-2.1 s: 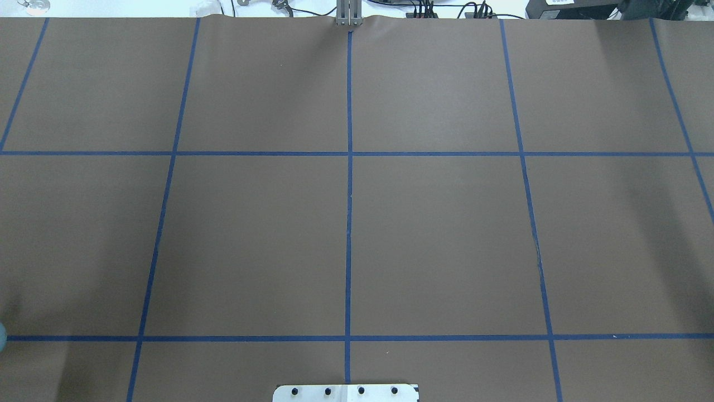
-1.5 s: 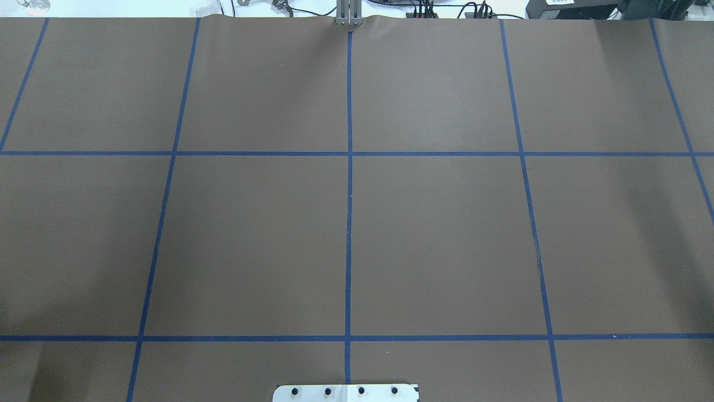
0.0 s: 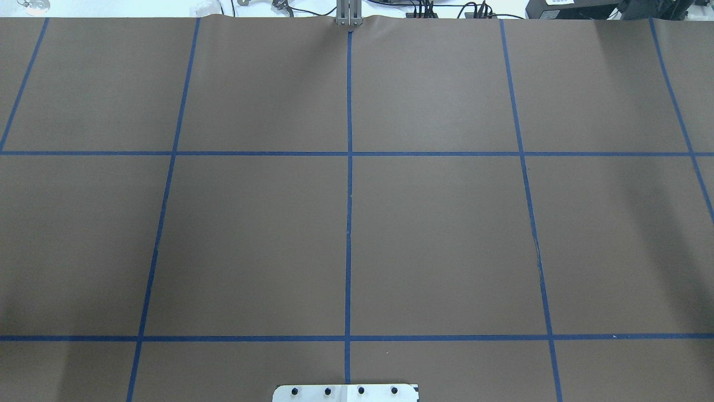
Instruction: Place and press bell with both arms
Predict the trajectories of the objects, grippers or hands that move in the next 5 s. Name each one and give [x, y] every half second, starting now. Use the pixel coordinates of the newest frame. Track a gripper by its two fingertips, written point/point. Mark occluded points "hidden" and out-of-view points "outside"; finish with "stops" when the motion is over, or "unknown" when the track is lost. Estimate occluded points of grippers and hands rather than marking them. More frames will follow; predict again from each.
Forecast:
light blue bell: hidden hidden hidden hidden hidden [211, 115] [269, 134] [329, 154] [359, 163] [367, 164] [366, 165]
robot's left gripper: outside outside outside outside [36, 106]/[75, 93] [190, 112]/[222, 107] [282, 122]/[311, 125] [324, 142]/[351, 147] [348, 153]/[375, 158] stops

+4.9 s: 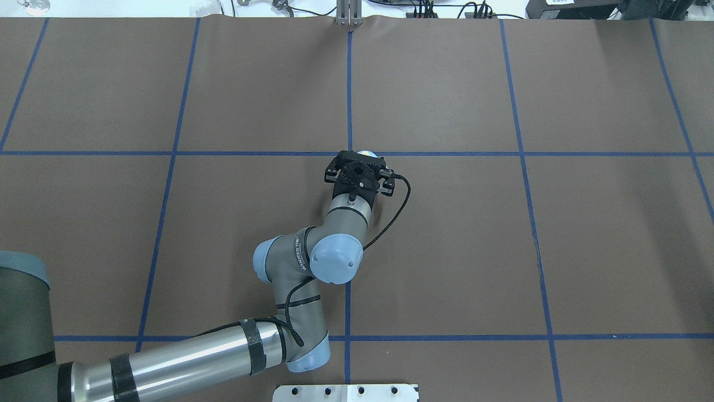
robot's left gripper: [353, 154]/[380, 160] [351, 155]/[377, 162] [347, 156]/[382, 164] [356, 141]/[396, 149] [338, 84]/[379, 93] [258, 52]/[296, 62] [142, 48]/[178, 62] [68, 60]/[105, 76] [8, 68]/[45, 85] outside/[33, 89] outside/[33, 90]
robot's right gripper: outside outside outside outside outside outside [659, 97]/[701, 91] [511, 89]/[560, 95] [397, 110]/[444, 119] [359, 127]/[393, 133] [367, 149]/[368, 150]

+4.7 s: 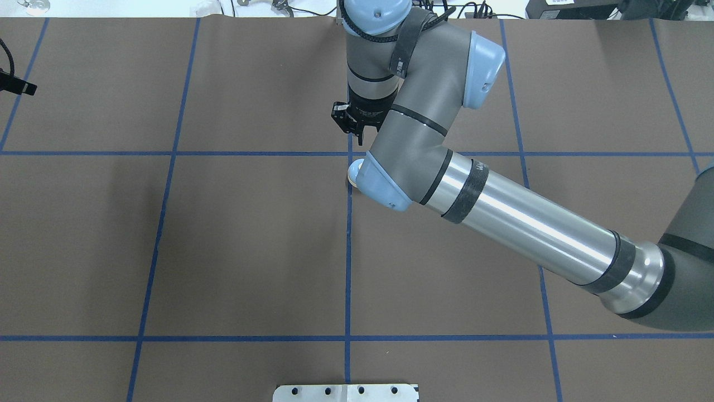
robot's left gripper: outside/[33, 89] outside/[34, 90] outside/[34, 91] outside/[34, 91] outside/[33, 91] outside/[33, 91] outside/[32, 91] outside/[31, 93] outside/[9, 94] outside outside
robot's right gripper: [360, 140]/[381, 143] [366, 153]/[366, 153] [364, 159]/[364, 159] [363, 164]/[363, 164] [363, 167]/[363, 167] [363, 169]/[363, 169] [360, 166]/[360, 166] [361, 138]/[362, 138] [423, 131]/[449, 132] [554, 139]/[599, 129] outside

